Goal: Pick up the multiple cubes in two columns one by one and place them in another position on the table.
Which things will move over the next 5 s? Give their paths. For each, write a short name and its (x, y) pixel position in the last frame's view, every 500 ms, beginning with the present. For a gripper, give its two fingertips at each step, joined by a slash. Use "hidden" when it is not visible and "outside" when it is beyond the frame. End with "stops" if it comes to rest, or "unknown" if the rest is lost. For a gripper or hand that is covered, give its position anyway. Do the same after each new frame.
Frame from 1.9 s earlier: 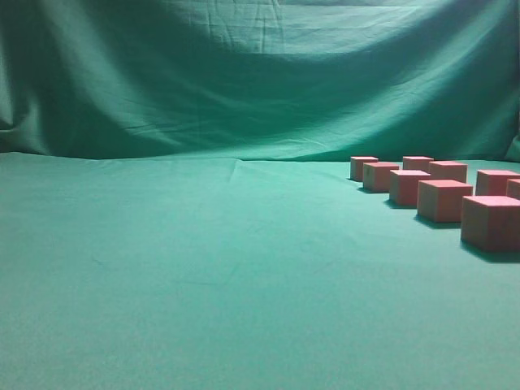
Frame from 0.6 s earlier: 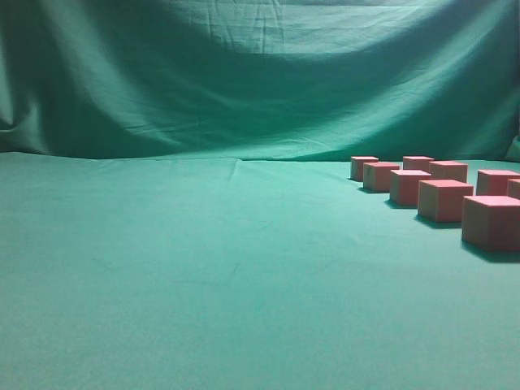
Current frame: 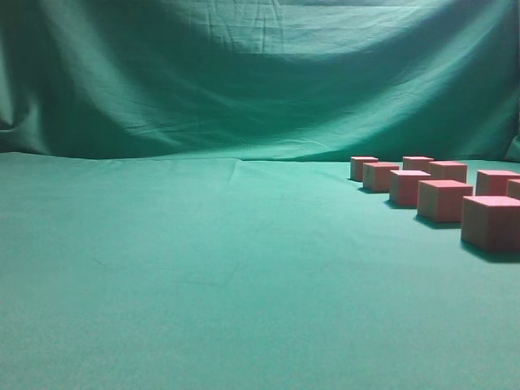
pink cube: (493, 223) (493, 223) (493, 223) (493, 223) (493, 223) (493, 223) (423, 194) (354, 165) (319, 167) (320, 183) (320, 186)
black two-finger gripper: outside outside outside (506, 160)/(518, 157) (453, 185)/(518, 180) (468, 236)/(517, 228) (401, 207)/(443, 199) (334, 177)/(369, 170) (302, 179)/(331, 171) (296, 196)/(333, 185) (291, 200)/(334, 186)

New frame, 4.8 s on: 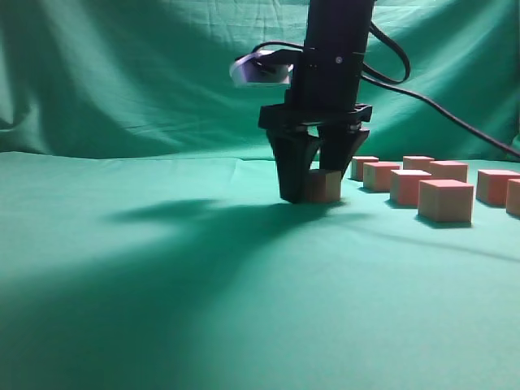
pink cube: hidden hidden hidden hidden hidden hidden hidden (440, 80) (279, 96) (268, 146) (270, 174)
black two-finger gripper: (291, 200)/(334, 186) outside outside outside outside (518, 223)/(518, 219) (518, 207)/(518, 201) (419, 93)/(447, 86) (260, 106)/(281, 101) (252, 158)/(270, 152) (255, 187)/(271, 180)

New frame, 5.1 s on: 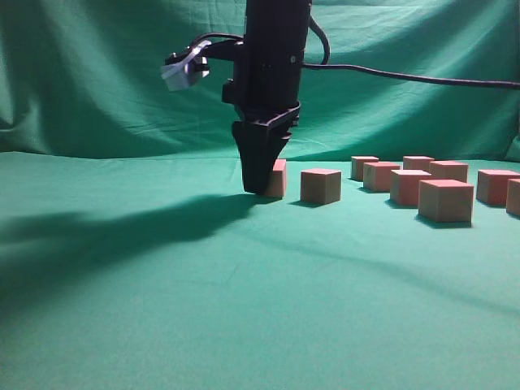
pink cube: (444, 201) (444, 201) (444, 201) (444, 201) (444, 201) (444, 201) (444, 201) (446, 198) (393, 132) (260, 26) (230, 113)
black two-finger gripper: (256, 192)/(272, 184) (256, 192)/(271, 182) (253, 177)/(265, 168) outside outside outside outside (411, 206)/(476, 204) (365, 142)/(414, 133) (232, 32)/(282, 27) (208, 124)/(249, 120)

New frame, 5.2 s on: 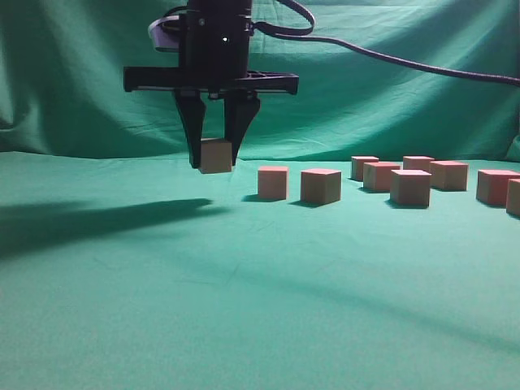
pink cube: (215, 155) (216, 173) (217, 184) stops
pink cube: (518, 198) (518, 198) (518, 198) (518, 198) (518, 198) (518, 198) (518, 198) (518, 198) (518, 197) (431, 73) (331, 91)
black two-finger gripper: (196, 167)/(233, 165) (195, 185)/(235, 182) (194, 195)/(236, 192) outside outside outside outside (510, 160)/(518, 157) (512, 195)/(518, 193) (412, 76)/(452, 67) (313, 96)/(349, 87)

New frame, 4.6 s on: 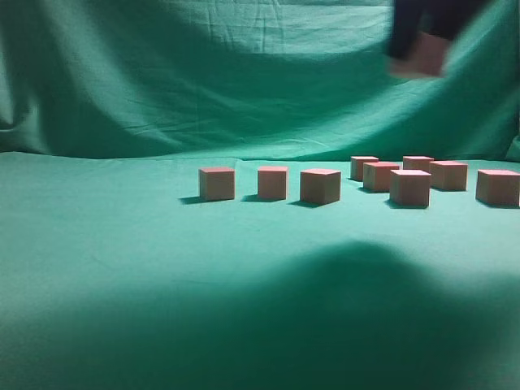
pink cube: (418, 55) (319, 96) (220, 137) (180, 162) (178, 178) (179, 190) (185, 190) stops
black two-finger gripper: (397, 58)/(443, 49) (301, 101)/(337, 92) (205, 143)/(230, 135) (167, 169)/(187, 162) (167, 184)/(185, 177) (169, 196)/(185, 188) (174, 189)/(190, 181) (167, 157)/(181, 148) outside outside outside

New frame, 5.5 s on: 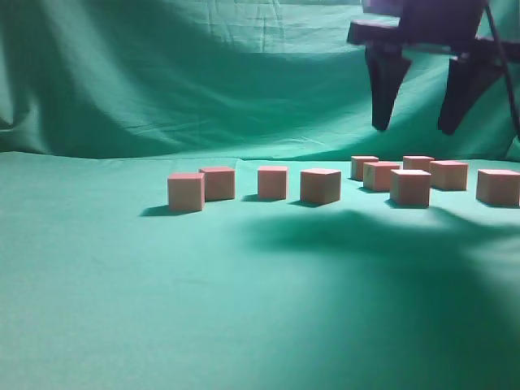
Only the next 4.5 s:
pink cube: (409, 188) (409, 188) (416, 171) (353, 164) (242, 170) (208, 194) (202, 200) stops
black two-finger gripper: (380, 129)/(446, 133) (376, 171)/(438, 172) (391, 168)/(433, 166) (328, 164)/(365, 159) (215, 171)/(253, 164) (184, 196)/(220, 187) (165, 203)/(232, 188) (193, 111)/(261, 100) outside (490, 92)/(518, 92)

